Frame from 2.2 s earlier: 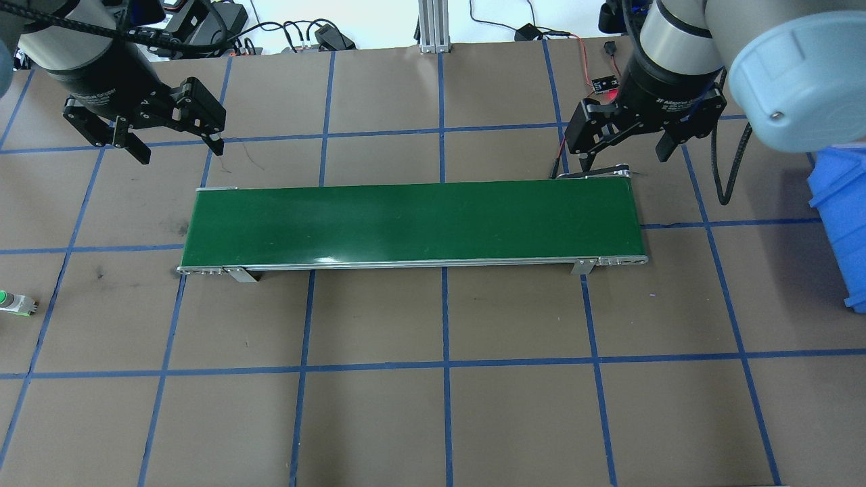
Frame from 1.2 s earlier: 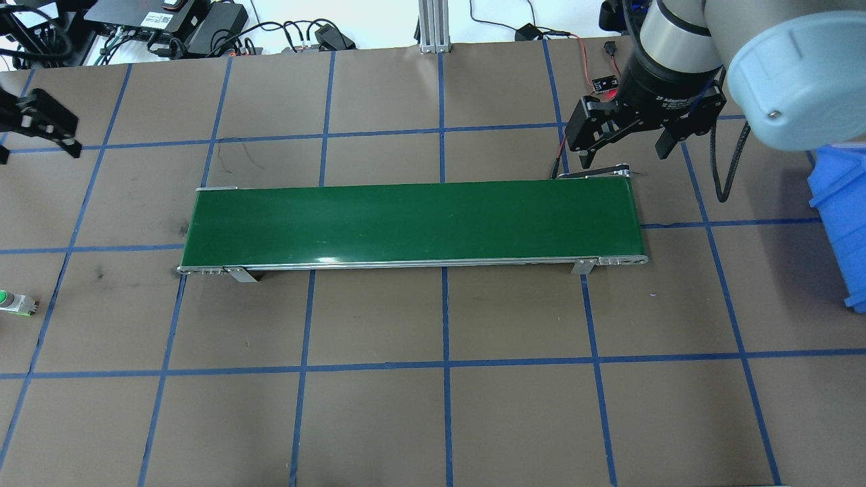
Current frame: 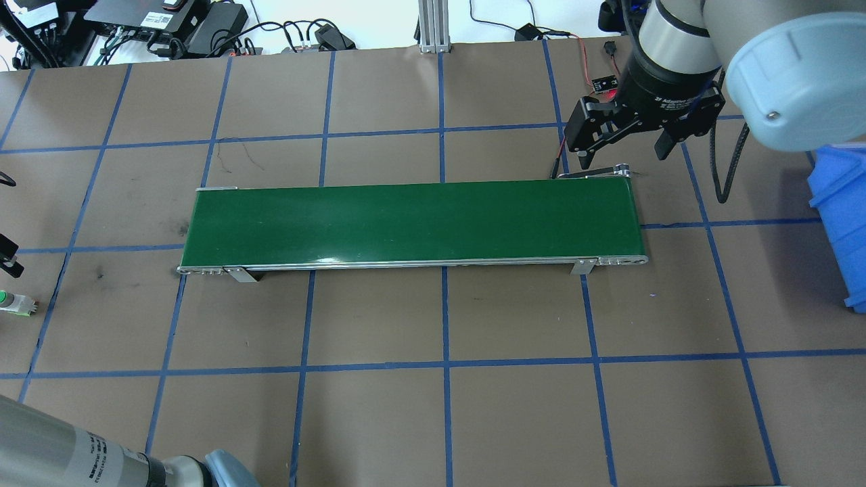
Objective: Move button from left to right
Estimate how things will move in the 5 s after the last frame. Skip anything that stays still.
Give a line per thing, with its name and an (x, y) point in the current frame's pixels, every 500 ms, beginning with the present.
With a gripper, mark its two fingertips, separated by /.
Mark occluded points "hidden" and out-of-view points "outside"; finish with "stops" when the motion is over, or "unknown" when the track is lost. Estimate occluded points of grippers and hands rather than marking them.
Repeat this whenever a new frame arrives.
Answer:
green push button: (16, 303) (16, 303) (15, 303) (11, 301) (3, 287) (22, 242) (106, 192) (169, 189) (190, 203) (197, 214) (230, 211)
left gripper: (0, 281)/(19, 275) (0, 299)/(37, 291) (1, 306)/(41, 301) (2, 306)/(30, 305) (0, 290)/(15, 288) (20, 243)/(34, 242) (98, 196)/(128, 197) (158, 194)/(187, 194) (180, 208)/(208, 208) (185, 216)/(215, 218) (165, 203)/(220, 197)

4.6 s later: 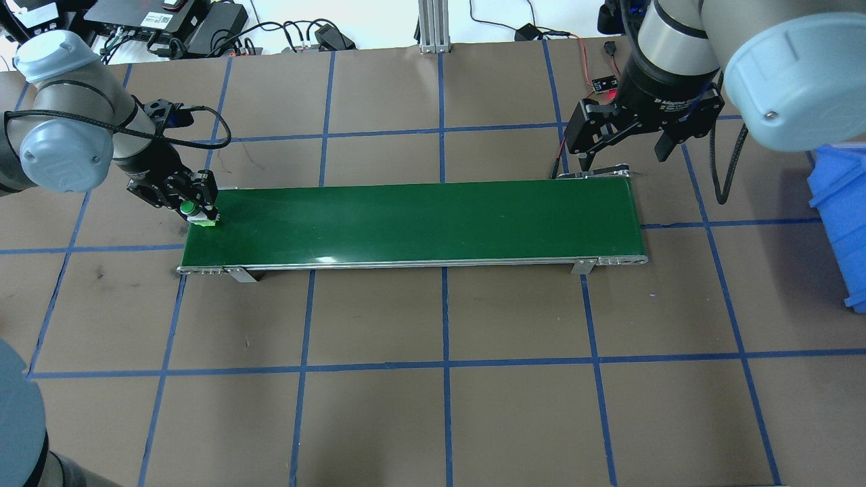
green push button: (198, 214) (234, 211) (262, 211) (289, 210) (316, 209) (342, 208) (368, 208) (394, 207) (419, 206) (442, 206) (468, 205)
left gripper: (185, 216)/(215, 218) (162, 201)/(221, 195) (153, 196)/(222, 188) stops
right gripper: (585, 170)/(662, 161) (585, 170)/(662, 161) (584, 170)/(661, 161) (575, 171)/(647, 162) (563, 173)/(629, 164) (549, 177)/(607, 168) (534, 174)/(592, 171) (518, 169)/(575, 172) (512, 167)/(570, 173) (509, 168)/(566, 176) (498, 171)/(556, 179)

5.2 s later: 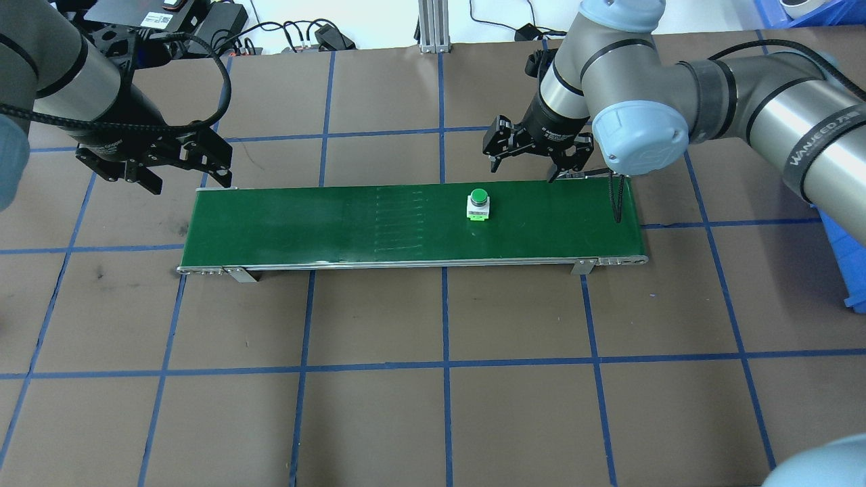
green push button: (478, 204) (504, 204) (530, 203) (550, 202) (627, 171) (785, 140) hidden hidden hidden hidden hidden
right gripper: (494, 172)/(552, 180) (489, 180)/(544, 190) (507, 208)/(560, 212) (533, 210)/(565, 208) (609, 180)/(640, 176) (763, 151)/(793, 146) outside outside outside outside outside

